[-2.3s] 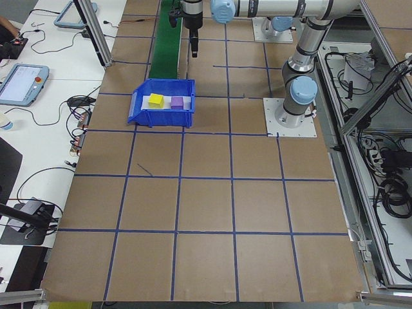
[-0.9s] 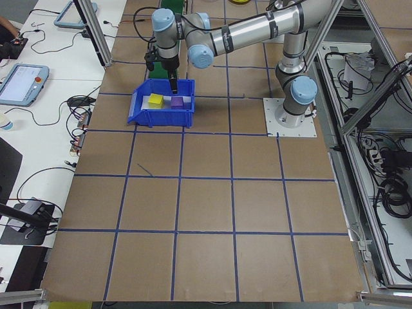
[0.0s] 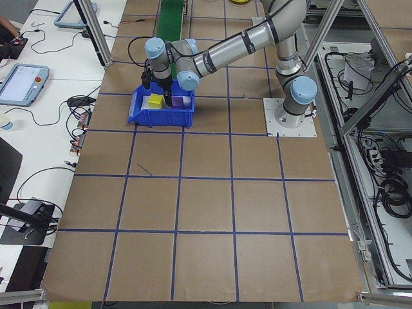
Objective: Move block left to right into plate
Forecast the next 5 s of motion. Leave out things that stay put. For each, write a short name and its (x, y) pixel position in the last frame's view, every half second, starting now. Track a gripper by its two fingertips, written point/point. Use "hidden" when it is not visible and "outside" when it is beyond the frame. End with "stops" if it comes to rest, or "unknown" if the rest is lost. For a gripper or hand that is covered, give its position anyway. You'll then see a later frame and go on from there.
purple block: (177, 103) (177, 103) (177, 103) (176, 97) (172, 83) (169, 69) (166, 64) (163, 66) (164, 65) (164, 64) (165, 61)
robot gripper: (169, 106)/(168, 102) (171, 107)/(171, 102) (173, 108)/(173, 102) (173, 102)/(173, 95) (171, 87)/(171, 80) (169, 71)/(169, 64) (166, 65)/(167, 59) (163, 67)/(164, 61) (163, 66)/(164, 60) (164, 64)/(165, 59) (158, 75)/(159, 69)

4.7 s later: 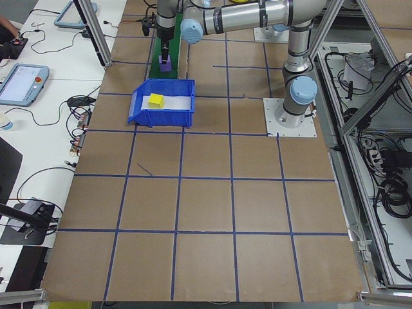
purple block: (165, 63) (165, 59) (165, 56) hidden hidden hidden (169, 39) (169, 37) (169, 33) (169, 29) (170, 26)
yellow block: (156, 101) (156, 101) (156, 101) (155, 100) (154, 99) (157, 84) (160, 63) (161, 59) (160, 61) (159, 60) (160, 57)
robot gripper: (164, 64)/(165, 58) (154, 83)/(155, 78) (147, 98)/(149, 92) (149, 100)/(151, 94) (151, 102)/(154, 95) (156, 88)/(158, 81) (161, 67)/(162, 61) (164, 60)/(165, 54) (166, 58)/(167, 52) (175, 54)/(176, 48) (193, 46)/(193, 41)

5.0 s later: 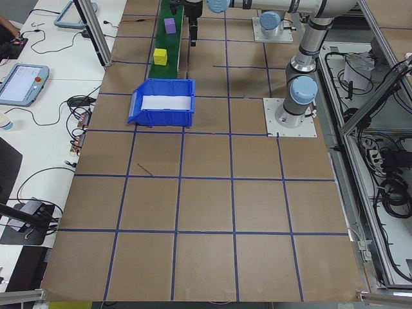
purple block: (170, 26) (170, 22) (171, 19) (171, 16) (172, 13) hidden hidden hidden hidden hidden hidden
yellow block: (160, 57) (161, 52) (162, 48) (162, 44) (163, 41) (163, 37) (164, 34) (164, 30) (165, 27) (166, 23) (166, 20)
robot gripper: (193, 46)/(193, 41) (193, 49)/(193, 44) (193, 51)/(193, 47) (194, 52)/(194, 48) (194, 53)/(194, 49) stops

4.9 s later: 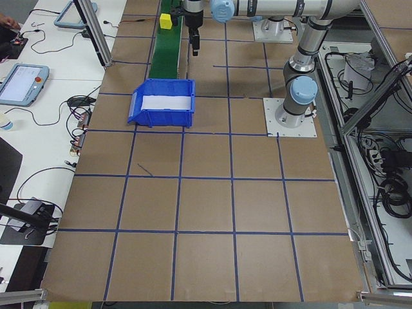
yellow block: (166, 21) (166, 18) (167, 15) (167, 12) (167, 9) (167, 7) (167, 5) (169, 3) (171, 3) stops

